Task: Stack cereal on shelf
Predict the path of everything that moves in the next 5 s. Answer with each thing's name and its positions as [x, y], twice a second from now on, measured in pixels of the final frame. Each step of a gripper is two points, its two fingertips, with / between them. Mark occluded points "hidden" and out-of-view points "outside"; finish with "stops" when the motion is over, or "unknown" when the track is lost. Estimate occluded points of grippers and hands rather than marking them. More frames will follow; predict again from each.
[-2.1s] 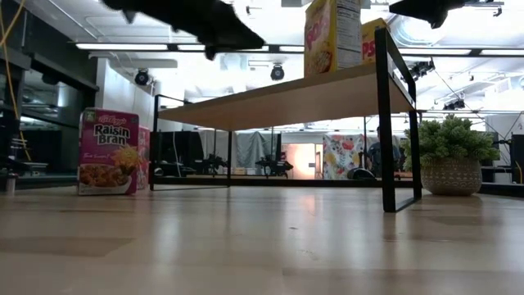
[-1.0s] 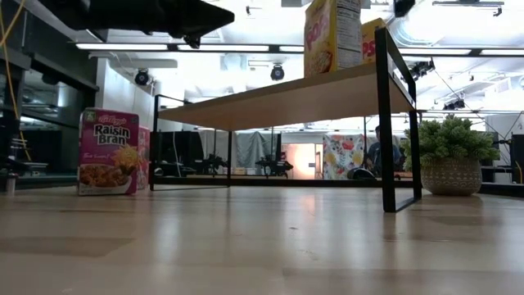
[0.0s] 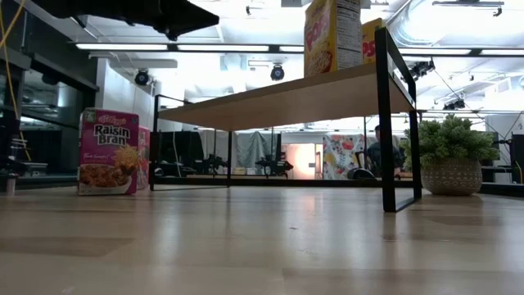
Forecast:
yellow Pops cereal box: [332, 39] [332, 39] [332, 39] [335, 39] [337, 39] [339, 39] [346, 40] [354, 41] [355, 43] [351, 46] [350, 43]
robot's left gripper: [219, 20]/[219, 20] [234, 39]/[234, 39] [281, 53]/[281, 53] [295, 66]/[295, 66] [304, 80]/[304, 80] [310, 66]/[310, 66] [329, 74]/[329, 74] [324, 82]/[324, 82] [318, 90]/[318, 90] [313, 99]/[313, 99] [295, 92]/[295, 92]
robot's right gripper: outside [307, 20]/[307, 20] [322, 26]/[322, 26] [332, 27]/[332, 27] [336, 30]/[336, 30] [343, 38]/[343, 38] [344, 40]/[344, 40] [359, 52]/[359, 52] [350, 54]/[350, 54] [338, 58]/[338, 58] [326, 24]/[326, 24]

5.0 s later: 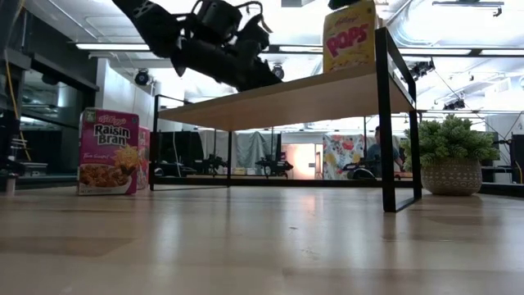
purple Raisin Bran box: [108, 152] [108, 152] [108, 152] [108, 152] [108, 152] [108, 152] [108, 152] [106, 152] [127, 110] [226, 12] [278, 52]
robot's left gripper: [295, 92]/[295, 92] [257, 62]/[257, 62] [231, 29]/[231, 29] [148, 40]/[141, 23] [119, 92]/[124, 73] [112, 114]/[120, 107] [110, 133]/[116, 133] [109, 139]/[114, 140] [109, 103]/[111, 96] outside [271, 55]/[272, 53]
robot's right gripper: [326, 24]/[326, 24] outside outside stops

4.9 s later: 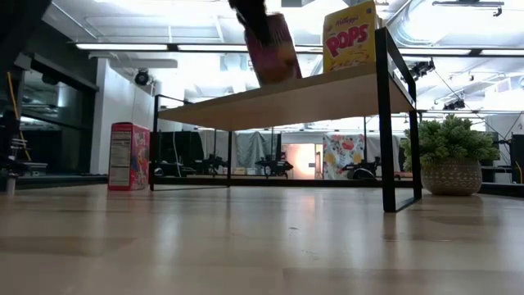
purple Raisin Bran box: [273, 52] [294, 55] [295, 56] [297, 60] [299, 64] [300, 67] stops
robot's left gripper: [266, 46]/[266, 43] [286, 53]/[287, 50] [288, 55]/[288, 51] [295, 51]/[296, 44] [293, 34]/[295, 26] [273, 11]/[276, 2] [257, 30]/[257, 30] [286, 70]/[286, 70] [284, 85]/[284, 85] [253, 54]/[253, 54] [179, 48]/[179, 48]

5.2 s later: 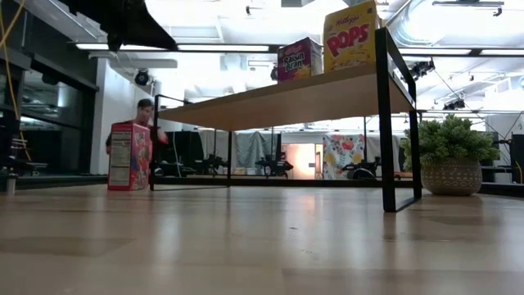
robot's left gripper: [175, 45]/[175, 44] [175, 42]/[177, 40] [178, 36]/[180, 33] stops
robot's right gripper: outside outside/[437, 2] outside outside outside outside outside outside outside outside outside

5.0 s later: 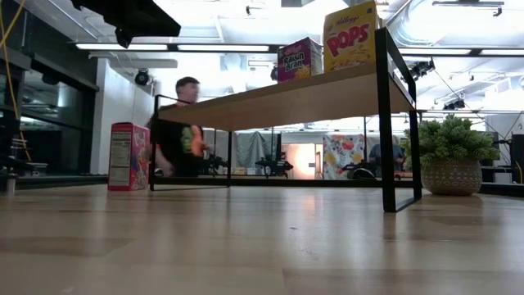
purple Raisin Bran box: hidden hidden hidden [239, 27] [285, 58] stops
robot's left gripper: [180, 32]/[180, 29] [176, 38]/[175, 36] stops
robot's right gripper: outside outside outside [247, 13]/[252, 15] [282, 49]/[289, 52] [277, 50]/[286, 55] [272, 50]/[286, 57] [263, 30]/[280, 40] [305, 51]/[312, 51] [319, 72]/[319, 73] [326, 75]/[326, 75]

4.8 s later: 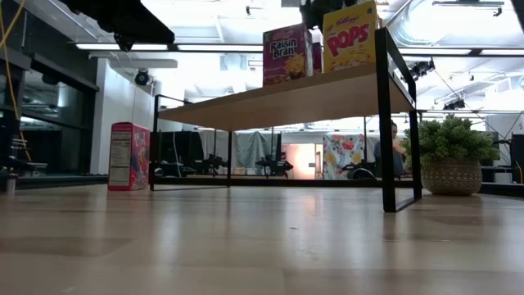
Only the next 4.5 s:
robot's left gripper: [174, 40]/[174, 38] [175, 39]/[174, 36] [175, 39]/[174, 37] [175, 39]/[174, 37] [175, 39]/[174, 37] [174, 39]/[174, 37] [175, 39]/[174, 37] [176, 36]/[176, 33] [165, 37]/[169, 33] [124, 78]/[144, 75]
robot's right gripper: [328, 72]/[328, 72] [321, 67]/[321, 67] [319, 65]/[319, 65] [319, 71]/[319, 71] [319, 78]/[319, 78] [318, 81]/[318, 81] [321, 82]/[321, 82] [332, 75]/[332, 75] [344, 38]/[344, 38] [343, 37]/[343, 37]

